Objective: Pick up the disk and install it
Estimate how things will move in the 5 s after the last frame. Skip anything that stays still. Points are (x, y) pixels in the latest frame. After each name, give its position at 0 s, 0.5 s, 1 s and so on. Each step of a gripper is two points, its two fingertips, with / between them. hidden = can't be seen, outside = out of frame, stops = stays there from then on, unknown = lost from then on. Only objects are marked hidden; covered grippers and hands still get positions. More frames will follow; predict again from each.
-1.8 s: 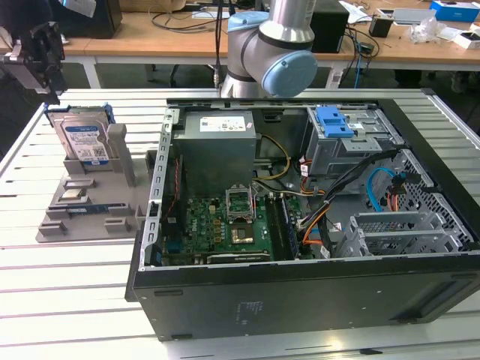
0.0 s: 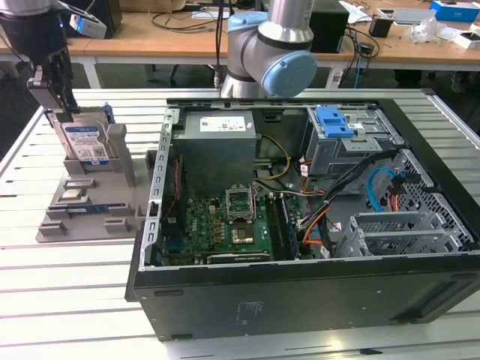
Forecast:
hard drive in blue caddy: (85, 139) (85, 138) (86, 138) (86, 137) (86, 137) (86, 137) (86, 137) (86, 135) (84, 132) (83, 129) (82, 126)
gripper: (69, 105)/(65, 118) (72, 108)/(69, 121) (73, 111)/(70, 124) (74, 118)/(70, 128) (74, 119)/(71, 128) (74, 119)/(71, 128) (74, 119)/(71, 128) (73, 118)/(70, 127) (72, 115)/(69, 124) (71, 112)/(68, 121) (70, 109)/(66, 118)

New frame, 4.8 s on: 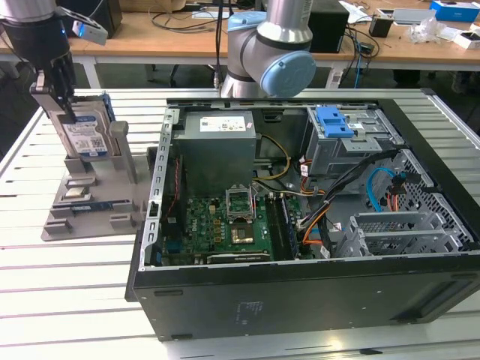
hard drive in blue caddy: (83, 128) (81, 124) (80, 121) (78, 117) (77, 113) (76, 110) (75, 106) (73, 101) (71, 94) (69, 86) (66, 78)
gripper: (70, 110)/(67, 119) (69, 106)/(65, 115) (67, 102)/(64, 111) (66, 98)/(62, 107) (64, 94)/(60, 103) (62, 89)/(58, 98) (61, 85)/(57, 94) (59, 81)/(55, 90) (57, 74)/(53, 83) (53, 64)/(49, 73) (52, 56)/(47, 65)

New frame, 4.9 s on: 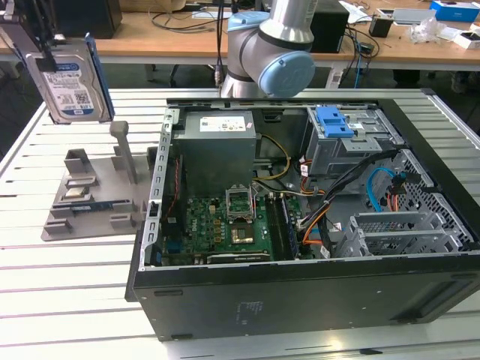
hard drive in blue caddy: (67, 80) (64, 71) (61, 62) (58, 52) (55, 43) (52, 35) (49, 28) (50, 22) (64, 22) (78, 22) (92, 22)
gripper: (52, 58)/(48, 66) (50, 51)/(45, 59) (46, 41)/(41, 49) (42, 31)/(37, 39) (36, 16)/(31, 24) (31, 1)/(25, 8) outside outside outside outside outside

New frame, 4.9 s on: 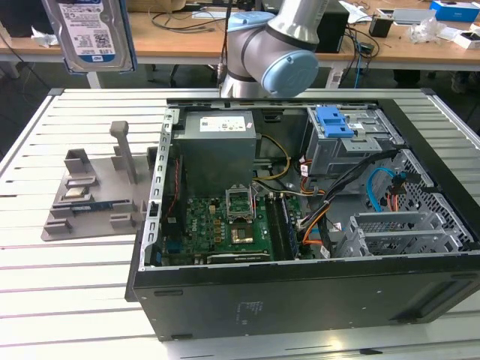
hard drive in blue caddy: (89, 22) (107, 22) (126, 22) (145, 22) (164, 21) (184, 21) (203, 21) (220, 21) (236, 21) (253, 21) (272, 21)
gripper: outside outside outside/(114, 1) outside/(132, 1) outside/(153, 2) outside/(176, 3) outside/(193, 4) outside/(213, 5) outside/(232, 5) outside/(246, 6) (263, 0)/(266, 7)

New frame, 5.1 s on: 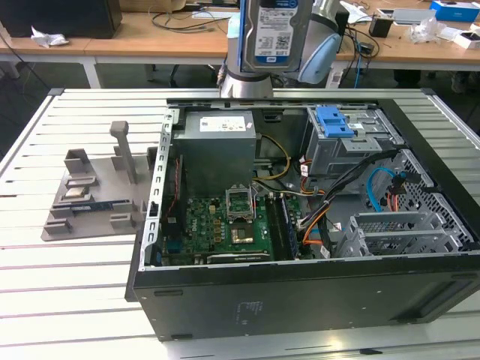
hard drive in blue caddy: (276, 21) (286, 21) (292, 22) (293, 25) (296, 30) (299, 35) (300, 39) (302, 42) (305, 47) (308, 51) (310, 56)
gripper: (267, 0)/(271, 7) (284, 1)/(288, 8) (284, 1)/(289, 8) (286, 4)/(290, 11) (288, 8)/(293, 16) (290, 13)/(295, 21) (292, 16)/(297, 24) (293, 19)/(298, 27) (295, 23)/(300, 31) (298, 28)/(303, 37) (300, 33)/(306, 42)

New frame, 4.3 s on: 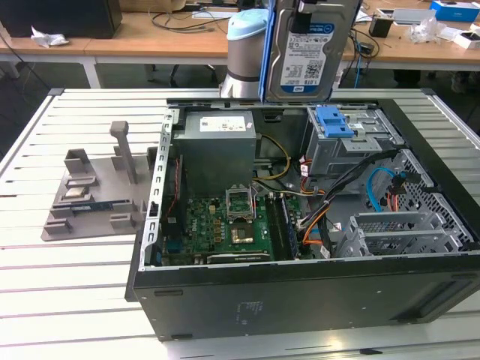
hard drive in blue caddy: (307, 49) (309, 54) (312, 59) (315, 64) (319, 69) (322, 75) (325, 81) (329, 87) (333, 93) (338, 103) (343, 111)
gripper: (297, 26)/(302, 35) (299, 31)/(305, 40) (301, 35)/(307, 45) (304, 41)/(310, 52) (306, 46)/(313, 57) (309, 52)/(316, 64) (312, 58)/(319, 70) (315, 64)/(322, 76) (318, 69)/(325, 83) (321, 77)/(329, 91) (327, 89)/(336, 105)

